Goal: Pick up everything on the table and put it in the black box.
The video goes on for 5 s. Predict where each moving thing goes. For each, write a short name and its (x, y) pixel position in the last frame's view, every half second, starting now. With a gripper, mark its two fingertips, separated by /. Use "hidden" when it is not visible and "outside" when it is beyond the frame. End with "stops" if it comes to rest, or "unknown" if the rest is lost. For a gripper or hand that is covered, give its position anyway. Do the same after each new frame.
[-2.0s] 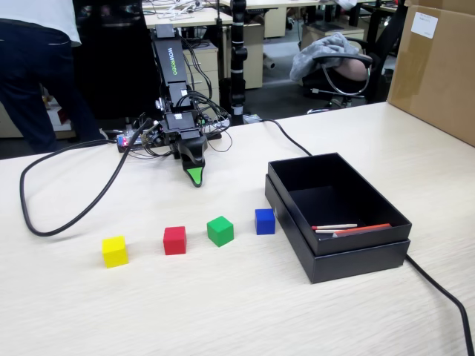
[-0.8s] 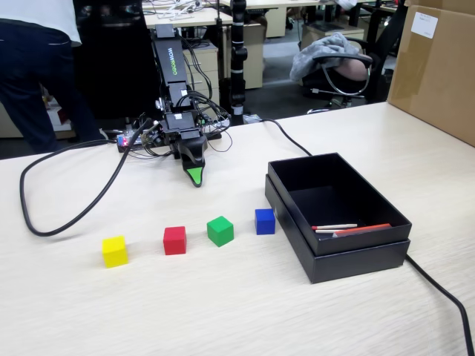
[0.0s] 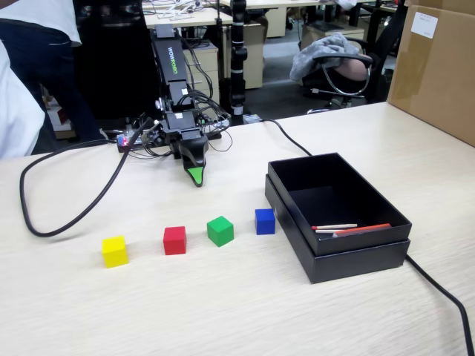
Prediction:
yellow cube: (115, 251) (115, 251) (115, 251) (115, 251) (125, 238) (208, 150) (256, 151) (293, 177) (307, 194) stops
black robot gripper: (199, 185)/(202, 181) (166, 169)/(159, 167) (128, 206)/(116, 214) (118, 234)/(105, 256) (126, 239)/(115, 253) (203, 158)/(206, 163) (250, 159)/(258, 162) (287, 184)/(298, 187) (297, 197)/(313, 205) (234, 178)/(234, 179) (187, 198)/(177, 209)

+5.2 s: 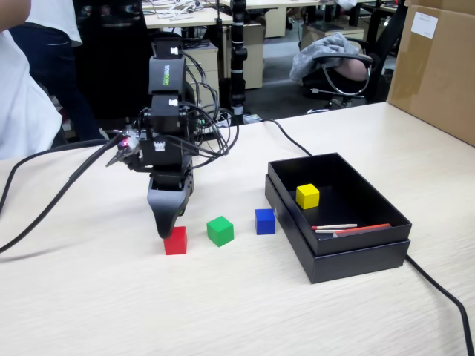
red cube: (175, 240) (177, 236) (259, 168) (312, 138) (319, 164) (326, 191) (327, 196) stops
green cube: (220, 231) (220, 231) (220, 231) (220, 231) (220, 231) (220, 231) (220, 231) (220, 231) (227, 207) (254, 188) (294, 184)
black robot gripper: (177, 218)/(165, 237) (177, 237)/(171, 251) (256, 173)/(266, 178) (300, 136)/(318, 136) (290, 140)/(308, 137) (280, 144)/(297, 139) (245, 183)/(255, 190) (221, 222)/(225, 238) (227, 210)/(231, 221) (252, 193)/(260, 199) (289, 189)/(302, 192)

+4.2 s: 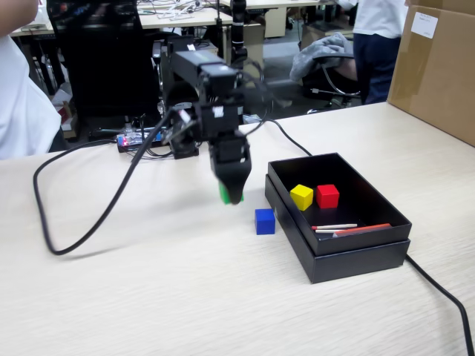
green cube: (231, 191) (270, 187) (309, 183) (326, 180) stops
blue cube: (265, 222) (265, 222) (265, 222) (265, 222) (265, 222) (265, 222) (265, 222) (288, 176) (303, 159) (305, 178) (304, 182)
black robot gripper: (230, 195)/(235, 203) (267, 191)/(277, 196) (304, 187)/(318, 190) (303, 178)/(325, 182) (246, 159)/(253, 162) (260, 214)/(263, 231) (263, 225)/(269, 238) (284, 181)/(297, 187) (298, 165)/(315, 169) (299, 181)/(318, 187) (265, 164)/(281, 165)

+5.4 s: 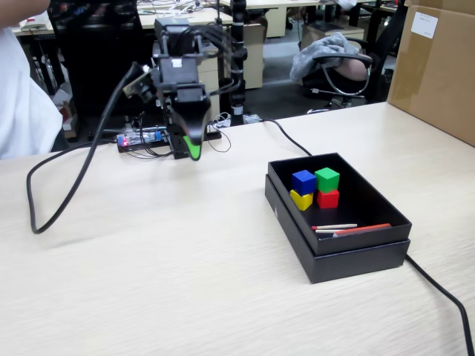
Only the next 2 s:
black robot gripper: (196, 159)/(197, 145) (194, 184)/(198, 168) (194, 188)/(197, 184) stops

